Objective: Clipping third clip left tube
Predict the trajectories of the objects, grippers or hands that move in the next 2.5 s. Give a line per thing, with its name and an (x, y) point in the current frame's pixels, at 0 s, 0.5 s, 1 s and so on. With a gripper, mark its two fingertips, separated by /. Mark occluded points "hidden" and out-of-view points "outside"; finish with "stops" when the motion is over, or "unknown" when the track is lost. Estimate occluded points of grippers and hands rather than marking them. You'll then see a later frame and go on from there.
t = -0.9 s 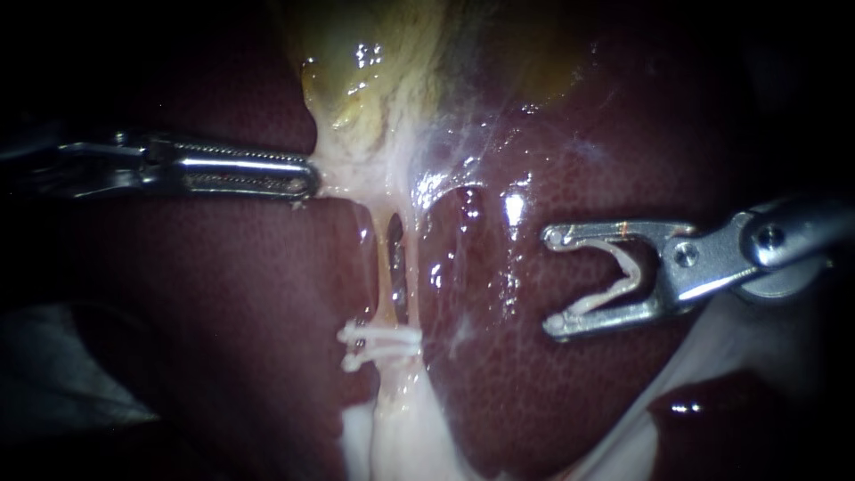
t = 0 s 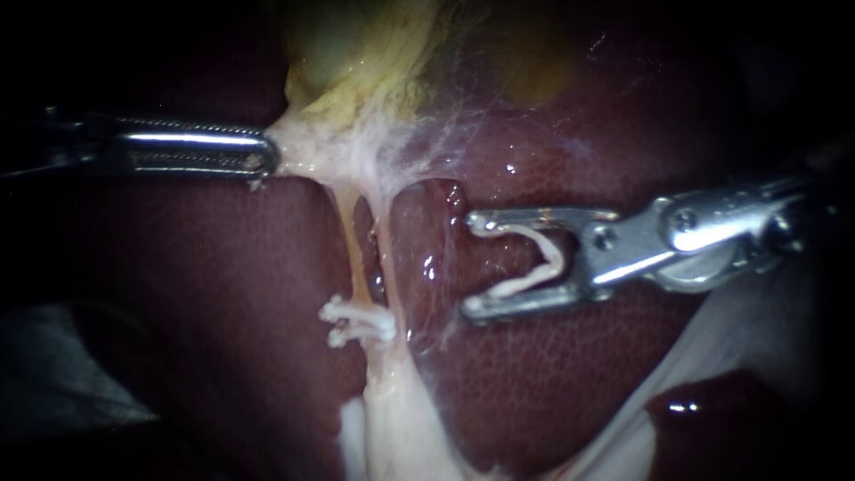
open white surgical clip: (522, 263) (473, 262) (424, 261) (378, 266) (362, 273) (350, 275)
right gripper: (469, 220)/(462, 310) (422, 224)/(418, 306) (375, 228)/(373, 301) (329, 233)/(328, 305) (311, 242)/(310, 310) (295, 242)/(295, 309)

